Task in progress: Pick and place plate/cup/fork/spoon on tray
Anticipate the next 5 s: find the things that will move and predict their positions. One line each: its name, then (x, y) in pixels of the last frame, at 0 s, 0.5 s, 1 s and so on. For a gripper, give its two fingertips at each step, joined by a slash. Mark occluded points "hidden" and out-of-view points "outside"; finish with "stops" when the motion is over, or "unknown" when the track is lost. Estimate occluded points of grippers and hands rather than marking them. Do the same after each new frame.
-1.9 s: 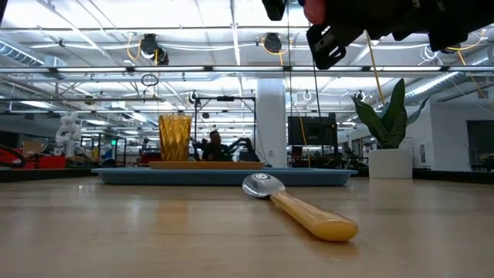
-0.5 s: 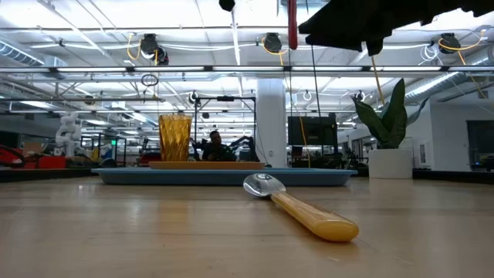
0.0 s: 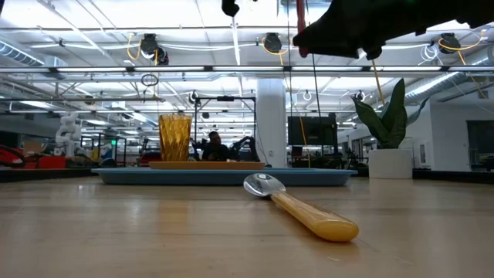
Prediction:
fork with red handle: (300, 9) (310, 14) (310, 14) (320, 7) (329, 10) (332, 8) (335, 5) (326, 11) (308, 22) (293, 32) (293, 33)
robot's left gripper: outside outside outside outside outside outside outside outside (316, 12)/(320, 8) (299, 37)/(303, 34) (298, 37)/(302, 34)
robot's right gripper: (295, 46)/(304, 52) (299, 54)/(306, 56) (302, 54)/(305, 55) (307, 22)/(307, 26) (308, 19)/(306, 24) (310, 9)/(308, 15) outside/(310, 5) (311, 4)/(307, 15) (312, 36)/(317, 43) (317, 42)/(325, 47) (310, 66)/(318, 68)

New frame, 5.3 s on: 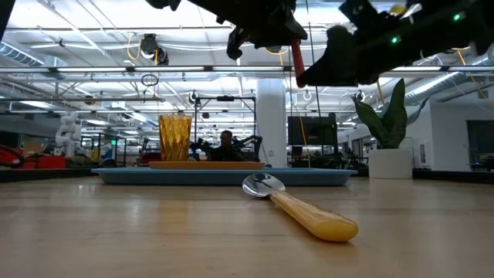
fork with red handle: (296, 35) (298, 33) (303, 24) (303, 18) (307, 15) (311, 13) (308, 19) (308, 34) (305, 32) (302, 29) (299, 32)
robot's left gripper: (301, 41)/(305, 37) (303, 41)/(308, 37) (304, 34)/(313, 23) (280, 24)/(284, 13) (276, 29)/(276, 18) (286, 21)/(284, 9) (300, 21)/(298, 8) (313, 8)/outside outside outside (301, 8)/(300, 5)
robot's right gripper: (299, 82)/(308, 83) (293, 87)/(294, 88) (285, 71)/(286, 71) (287, 61)/(287, 63) (296, 70)/(296, 71) (306, 61)/(305, 63) (302, 69)/(301, 71) (309, 82)/(308, 84) (313, 65)/(311, 67) (310, 62)/(308, 66) (295, 68)/(293, 83)

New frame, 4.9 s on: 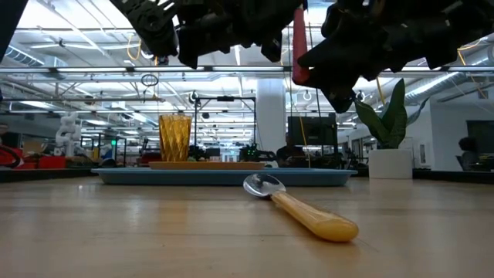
fork with red handle: (299, 27) (298, 50) (298, 63) (297, 72) (298, 66) (297, 63) (297, 58) (297, 53) (295, 67) (293, 104) (287, 139)
robot's left gripper: (302, 4)/(300, 1) (299, 37)/(298, 36) (299, 54)/(299, 53) (300, 61)/(300, 61) (300, 56)/(300, 56) (302, 48)/(302, 48) (303, 39)/(303, 39) (291, 59)/(290, 52) (264, 48)/(262, 38) (252, 15)/(249, 4) (257, 6)/outside
robot's right gripper: (297, 68)/(293, 82) (305, 88)/(306, 99) (303, 85)/(306, 92) (300, 73)/(303, 77) (297, 78)/(297, 78) (292, 70)/(294, 72) (292, 70)/(294, 73) (294, 74)/(294, 75) (290, 82)/(290, 83) (290, 112)/(290, 113) (283, 147)/(284, 148)

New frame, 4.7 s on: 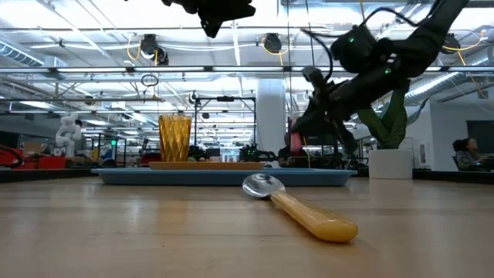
fork with red handle: (293, 130) (283, 145) (284, 160) hidden hidden hidden hidden (281, 168) (278, 156) (278, 151) (280, 157)
robot's left gripper: (253, 13)/(250, 2) (258, 3)/outside (258, 1)/outside (258, 1)/outside (258, 2)/outside outside (258, 3)/outside (258, 4)/outside (258, 4)/outside (254, 1)/outside outside
robot's right gripper: (291, 132)/(292, 133) (282, 151)/(283, 152) (286, 169)/(287, 170) (285, 169)/(291, 173) (283, 150)/(288, 154) (282, 151)/(287, 153) (274, 165)/(281, 167) (278, 174)/(283, 175) (275, 153)/(277, 153) (274, 138)/(275, 139) (283, 154)/(284, 154)

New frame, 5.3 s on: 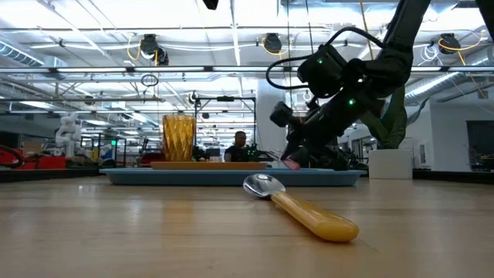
fork with red handle: (281, 160) (282, 163) (283, 167) (284, 171) (284, 171) (284, 171) (284, 171) (286, 171) stops
robot's right gripper: (283, 158)/(286, 161) (281, 156)/(287, 160) (275, 146)/(282, 149) (276, 145)/(279, 146) (282, 155)/(282, 155) (277, 157)/(277, 157) (275, 163)/(275, 163) (280, 165)/(280, 165) (283, 164)/(283, 164) (288, 165)/(288, 165) (289, 169)/(289, 169)

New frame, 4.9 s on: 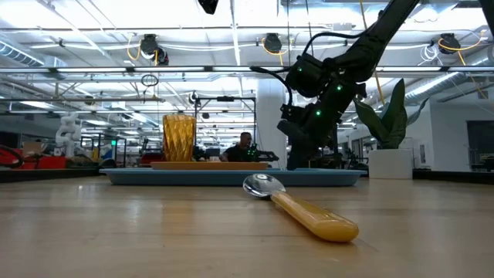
robot's right gripper: (290, 167)/(290, 167) (289, 171)/(289, 171) (289, 171)/(289, 171) (286, 169)/(286, 169) (287, 176)/(287, 176) (282, 174)/(282, 174) (282, 161)/(282, 161) (286, 176)/(286, 176) (284, 175)/(284, 175) (282, 173)/(282, 173) (275, 162)/(275, 162)

